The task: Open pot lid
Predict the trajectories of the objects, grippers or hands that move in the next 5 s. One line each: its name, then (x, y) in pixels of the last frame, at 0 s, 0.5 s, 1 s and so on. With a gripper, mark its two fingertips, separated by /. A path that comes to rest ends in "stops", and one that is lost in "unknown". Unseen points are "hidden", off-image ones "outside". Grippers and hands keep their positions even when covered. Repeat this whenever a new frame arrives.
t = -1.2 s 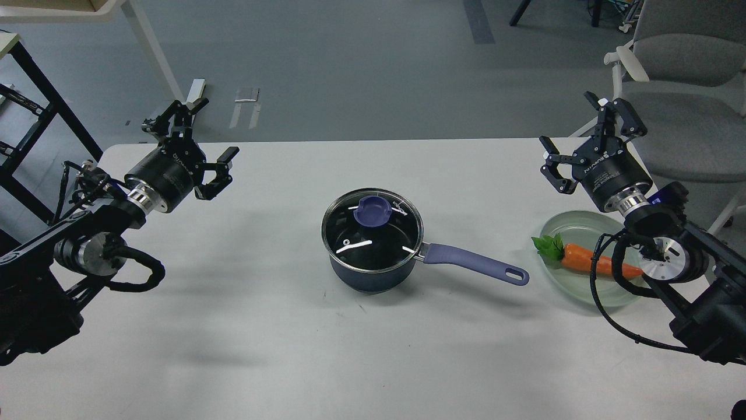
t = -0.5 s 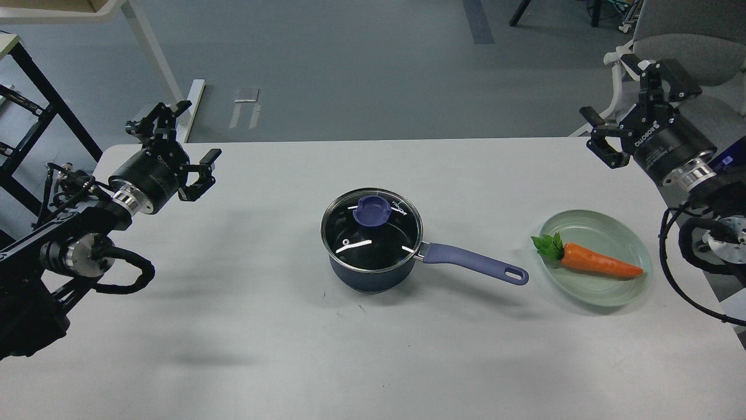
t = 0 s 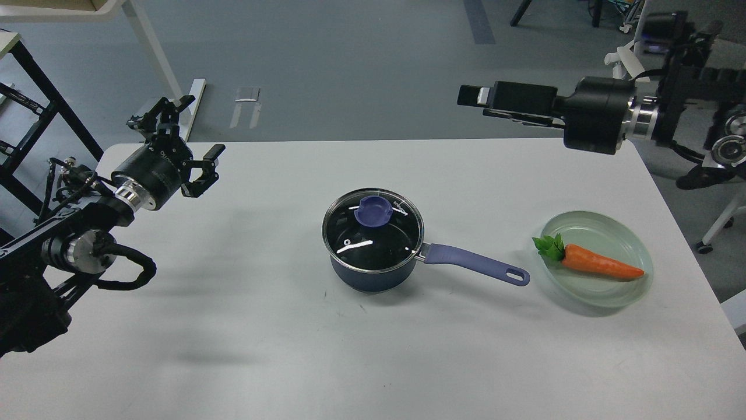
glass lid with blue knob: (372, 230) (372, 230) (372, 230) (372, 230) (372, 230) (372, 229) (373, 227) (373, 226) (373, 226) (374, 226) (358, 211)
robot's left gripper: (188, 98)/(217, 142) (189, 95)/(218, 139) (192, 92)/(222, 137) (189, 89)/(219, 134) (199, 90)/(227, 135) (228, 90)/(243, 136) (358, 138)/(333, 135) (395, 219)/(376, 174) (392, 221)/(372, 179) (389, 225)/(373, 195) (387, 215)/(380, 201)
robot's right gripper: (475, 82)/(495, 100) (452, 257)/(472, 217) (472, 290)/(488, 248) (472, 283)/(485, 254) (472, 282)/(482, 261) (471, 279)/(477, 265) stops

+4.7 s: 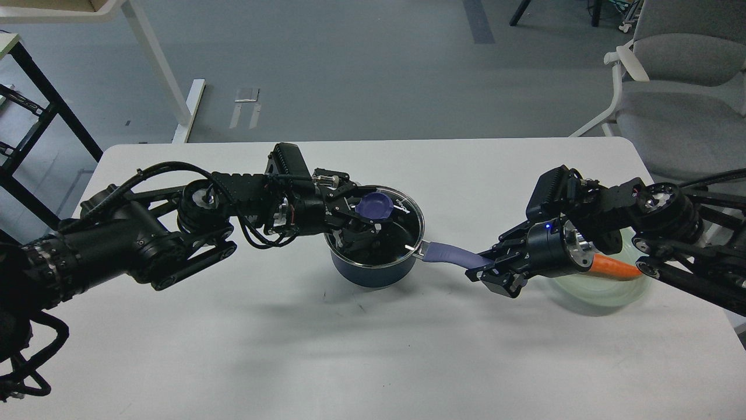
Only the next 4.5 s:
glass lid with blue knob: (374, 226) (342, 196) (264, 218) (197, 255) (184, 273) (185, 278) stops
robot's left gripper: (387, 216)/(379, 201) (378, 191)/(371, 176) (253, 199)/(245, 183) (199, 246)/(189, 232) (191, 268)/(176, 249) (194, 279)/(168, 247) (198, 248)/(165, 221) (154, 105)/(153, 146) (132, 59)/(150, 110) (129, 41)/(160, 93)
robot's right gripper: (470, 276)/(477, 262) (470, 276)/(477, 262) (471, 277)/(478, 263) (471, 277)/(478, 262) (470, 277)/(477, 262) (469, 276)/(477, 262) (469, 277)/(477, 261) (469, 284)/(487, 246) (478, 223)/(502, 196) outside/(590, 49)

